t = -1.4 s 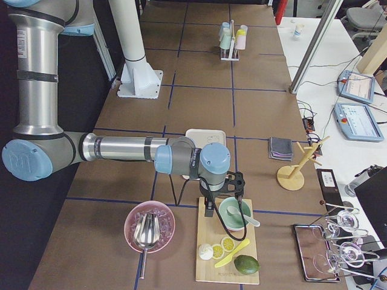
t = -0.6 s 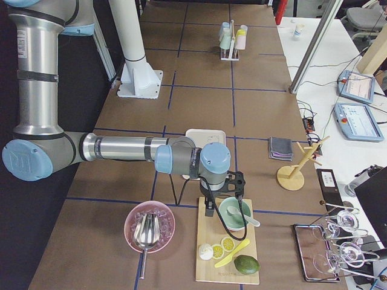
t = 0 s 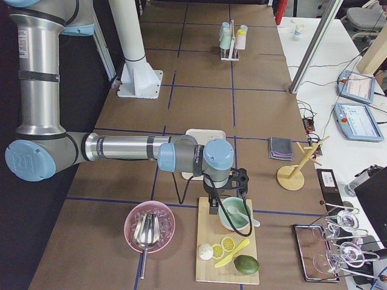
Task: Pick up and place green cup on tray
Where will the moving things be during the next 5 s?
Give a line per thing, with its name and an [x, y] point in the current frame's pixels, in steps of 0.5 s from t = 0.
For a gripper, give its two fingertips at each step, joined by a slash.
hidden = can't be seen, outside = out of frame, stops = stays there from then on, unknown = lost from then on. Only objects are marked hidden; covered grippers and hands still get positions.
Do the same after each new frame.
robot's right gripper: [213, 187]/[213, 209] [218, 189]/[218, 211] [221, 183]/[222, 205] [220, 171]/[219, 190] [213, 165]/[211, 183] [210, 163]/[208, 180] [206, 167]/[204, 183] [204, 171]/[202, 186] [203, 174]/[202, 187] [203, 175]/[202, 185] [202, 178]/[202, 179]

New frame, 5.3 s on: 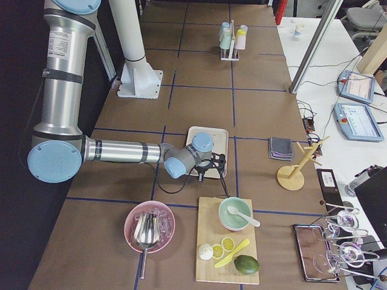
cream rectangular tray: [207, 152] [212, 137] [216, 121] [217, 104] [214, 84] [211, 81] [210, 83] [207, 88] stops
robot's right gripper: [201, 175]/[201, 176] [203, 160]/[202, 161] [210, 139]/[210, 140] [215, 109]/[215, 110] [206, 98]/[206, 99] [204, 96]/[203, 97] [203, 98]/[203, 99] [206, 91]/[205, 102] [217, 87]/[214, 101] [222, 93]/[220, 106] [223, 105]/[223, 118]

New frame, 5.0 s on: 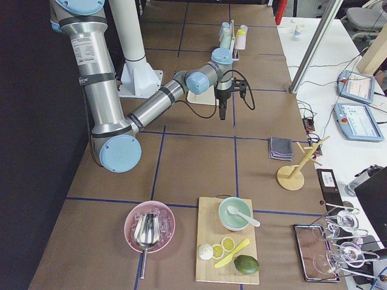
robot's left gripper: outside/[220, 0] [227, 1]/[217, 9] [224, 15]/[214, 18] [225, 26]/[216, 24] [224, 34]/[215, 30] [223, 41]/[215, 35] [224, 43]/[216, 37] [228, 44]/[220, 39] [230, 43]/[222, 37] [231, 43]/[224, 38] [231, 43]/[225, 39]
robot's right gripper: [223, 105]/[223, 119] [221, 117]/[221, 131] [220, 123]/[220, 137] [220, 125]/[220, 140] stops

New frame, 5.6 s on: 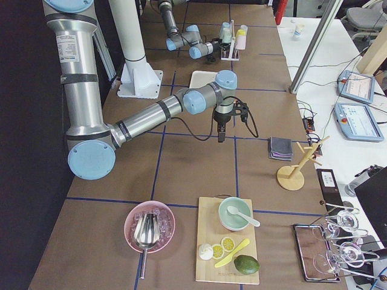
light green cup: [227, 37] [227, 35] [227, 32] [229, 26] [230, 20] [230, 16] [223, 21] [215, 32] [213, 43] [212, 52] [212, 56]
robot's left gripper: [231, 42]/[226, 39] [232, 40]/[226, 37] [231, 37]/[226, 33] [232, 33]/[227, 30] [235, 26]/[229, 23] [236, 15]/[230, 15] [229, 18]/[222, 22] [220, 31]/[212, 37] [218, 44]/[211, 51] [218, 54]/[211, 60] [217, 59]/[210, 64]

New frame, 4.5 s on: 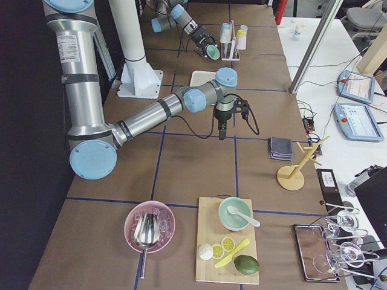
light green cup: [212, 52] [212, 56] [212, 65] [212, 71] [212, 76] [212, 78] [212, 79] stops
robot's left gripper: [218, 54]/[211, 60] [217, 59]/[210, 64] [217, 66]/[211, 70] [216, 73]/[210, 77] [217, 77]/[211, 81] stops

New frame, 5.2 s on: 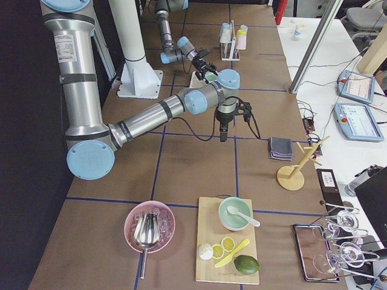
robot's left gripper: [218, 77]/[209, 83] [218, 73]/[209, 79] [223, 60]/[213, 67] [236, 42]/[227, 49] [248, 18]/[241, 23] outside outside outside outside outside outside
robot's right gripper: [223, 126]/[223, 141] [223, 126]/[223, 141] [223, 126]/[223, 141] [224, 125]/[224, 141] [226, 125]/[226, 141] [228, 126]/[227, 142] [231, 128]/[230, 145] [234, 145]/[235, 164] [227, 180]/[229, 202] [223, 189]/[224, 212] [225, 188]/[226, 211]

